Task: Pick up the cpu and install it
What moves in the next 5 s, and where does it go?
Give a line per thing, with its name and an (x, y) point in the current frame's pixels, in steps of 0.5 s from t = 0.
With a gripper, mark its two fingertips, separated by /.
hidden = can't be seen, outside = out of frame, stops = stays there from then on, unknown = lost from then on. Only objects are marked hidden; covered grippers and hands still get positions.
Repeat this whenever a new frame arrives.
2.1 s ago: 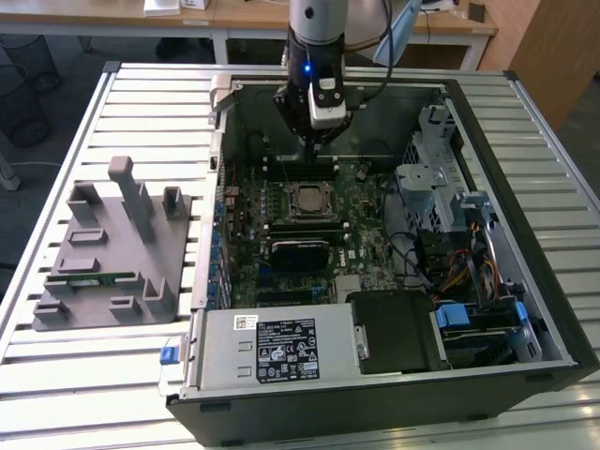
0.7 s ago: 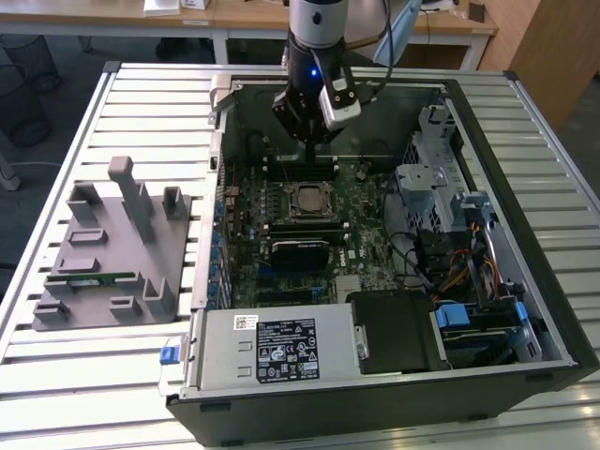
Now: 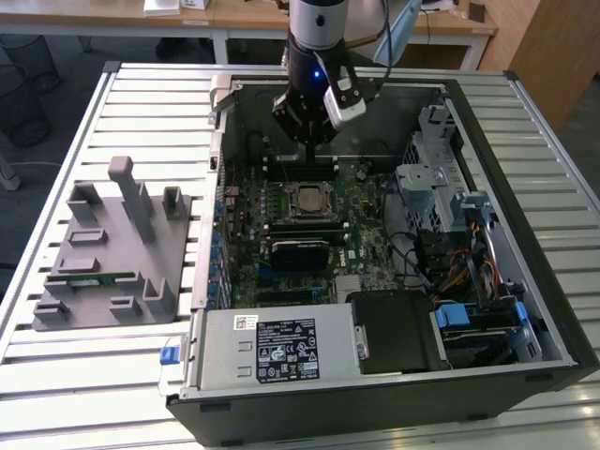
metal CPU socket locking lever: (283, 170) (283, 170) (283, 170) (283, 170) (283, 170) (283, 170) (283, 170) (284, 170) (288, 169) (301, 173) (306, 174)
black robot gripper: (308, 163)/(312, 163) (303, 164)/(307, 164) (297, 164)/(301, 164) (290, 165)/(294, 165) (283, 165)/(287, 165) (276, 166)/(279, 166) (273, 165)/(277, 165) (274, 163)/(278, 163) (279, 163)/(283, 163) (288, 164)/(292, 164) (293, 165)/(296, 165)

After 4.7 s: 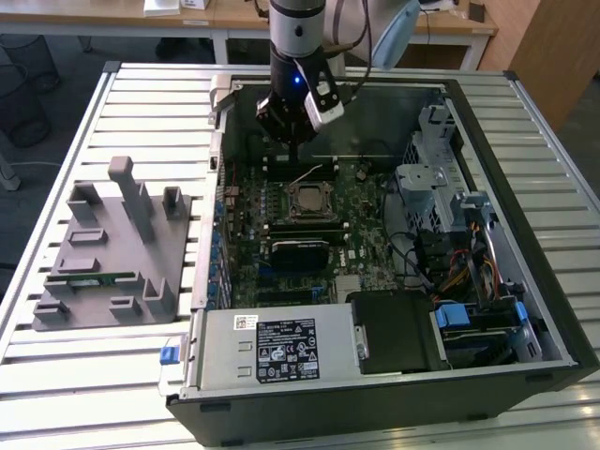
black robot gripper: (292, 164)/(295, 164) (293, 166)/(297, 166) (295, 168)/(299, 168) (298, 170)/(302, 170) (302, 171)/(305, 171) (306, 172)/(309, 172) (307, 173)/(311, 173) (310, 174)/(313, 174) (311, 175)/(315, 175) stops

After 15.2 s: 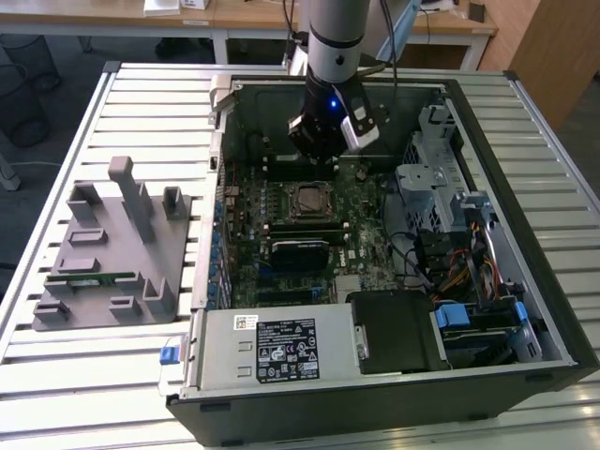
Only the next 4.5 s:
black robot gripper: (318, 176)/(322, 176) (318, 181)/(322, 181) (319, 189)/(323, 189) (321, 199)/(324, 199) (320, 203)/(324, 203) (319, 207)/(323, 207) (317, 211)/(321, 211) (310, 213)/(314, 213) (305, 216)/(309, 216) (304, 218)/(307, 218)

